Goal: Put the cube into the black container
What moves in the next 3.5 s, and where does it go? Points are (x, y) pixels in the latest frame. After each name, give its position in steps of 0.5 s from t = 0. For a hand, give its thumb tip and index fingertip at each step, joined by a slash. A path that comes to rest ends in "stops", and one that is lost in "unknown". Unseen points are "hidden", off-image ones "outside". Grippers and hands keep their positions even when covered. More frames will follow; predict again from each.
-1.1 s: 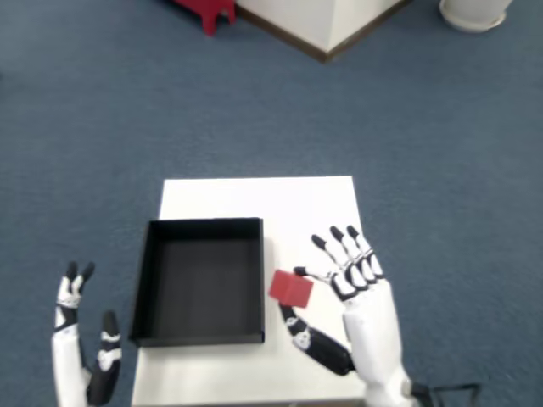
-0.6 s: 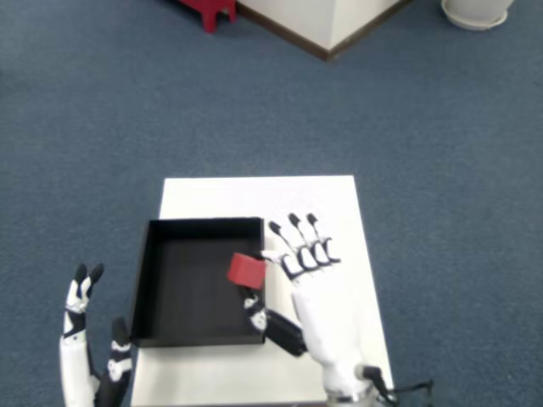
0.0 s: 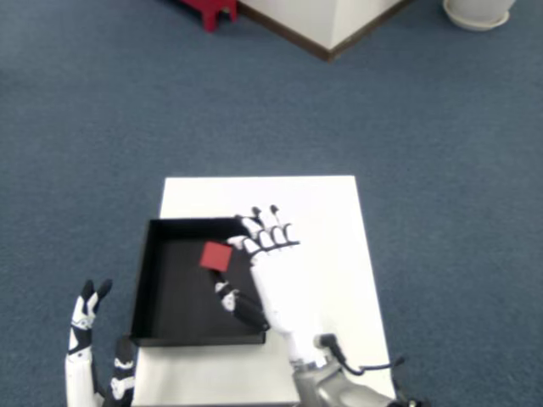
red cube: (216, 256) (211, 254) (213, 257) (237, 247) (250, 240) stops
hand on the left: (124, 338)/(89, 282) (122, 343)/(87, 288) (129, 342)/(95, 288) (134, 341)/(99, 285) (125, 340)/(88, 283) (109, 339)/(69, 281) (102, 338)/(62, 280) (95, 335)/(54, 278)
hand on the right: (213, 270)/(225, 243) (211, 268)/(221, 241) (215, 272)/(223, 245) (220, 271)/(229, 238) (281, 274)/(284, 237) (383, 279)/(374, 243) (440, 299)/(424, 262) (443, 314)/(431, 276)

